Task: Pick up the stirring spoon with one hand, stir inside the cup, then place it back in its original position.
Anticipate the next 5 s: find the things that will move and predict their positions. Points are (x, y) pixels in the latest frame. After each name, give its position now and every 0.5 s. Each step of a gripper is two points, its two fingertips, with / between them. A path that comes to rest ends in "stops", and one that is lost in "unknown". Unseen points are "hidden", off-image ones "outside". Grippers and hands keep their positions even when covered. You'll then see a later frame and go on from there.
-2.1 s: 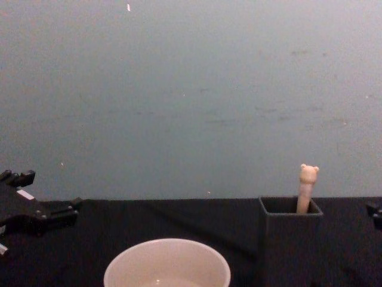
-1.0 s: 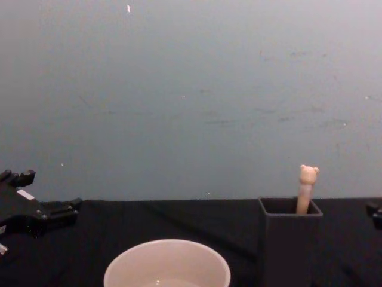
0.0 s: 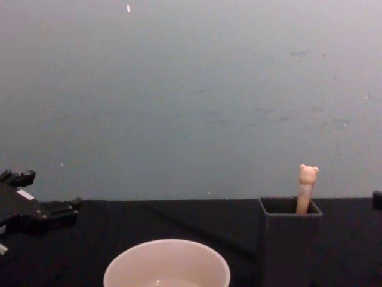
spoon with bear-shaped handle: (300, 230) (300, 230) (300, 230) (300, 230) (300, 230) (300, 230) (301, 229) (302, 222) (300, 187) (298, 151) (257, 129)
robot's right gripper: (381, 198)/outside (336, 190)/(372, 170) (303, 188)/(339, 172) (288, 188)/(324, 174) (289, 188)/(325, 174) (293, 186)/(320, 175) (303, 182)/(313, 178) (305, 182)/(313, 179) (305, 165)/(313, 163) (311, 102)/(318, 101) (277, 74)/(285, 74)

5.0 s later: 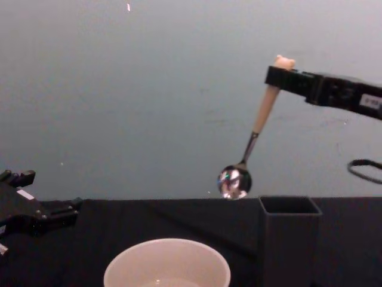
spoon with bear-shaped handle: (257, 129) (211, 188) (183, 236) (161, 251) (165, 236) (179, 230) (205, 239) (167, 256) (148, 240) (181, 224) (202, 241)
robot's right gripper: (277, 74)/(285, 74) (213, 136)/(221, 132) (186, 186)/(194, 180) (152, 207)/(162, 199) (145, 191)/(155, 185) (180, 175)/(189, 170) (204, 188)/(212, 182) (165, 207)/(174, 200) (143, 192)/(153, 187) (177, 175)/(186, 170) (199, 190)/(207, 184)

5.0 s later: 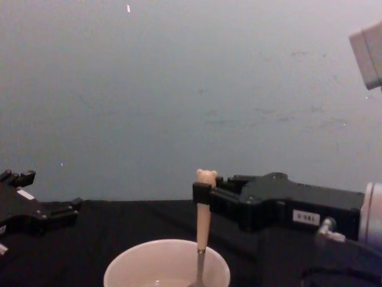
spoon with bear-shaped handle: (202, 241) (163, 247) (151, 238) (184, 233) (194, 248) (174, 238) (167, 227) (188, 219) (211, 201) (256, 147) (298, 126)
robot's right gripper: (199, 190)/(207, 184) (160, 206)/(169, 200) (143, 186)/(153, 182) (186, 178)/(195, 174) (192, 208)/(200, 201) (142, 209)/(152, 202) (160, 178)/(170, 173) (195, 176)/(204, 172) (210, 149)/(219, 147) (264, 92)/(272, 94) (320, 67)/(327, 71)

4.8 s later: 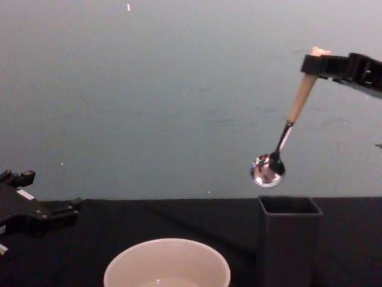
spoon with bear-shaped handle: (292, 118) (307, 138) (299, 174) (299, 204) (298, 222) (297, 227) (297, 229) (298, 231) stops
robot's right gripper: (308, 66)/(315, 69) (323, 83)/(330, 85) (309, 121)/(317, 121) (306, 153)/(314, 153) (301, 173)/(309, 173) (297, 183)/(305, 181) (297, 182)/(305, 181) (289, 182)/(310, 179) (282, 183)/(318, 178) (310, 112)/(355, 110) (342, 181)/outside

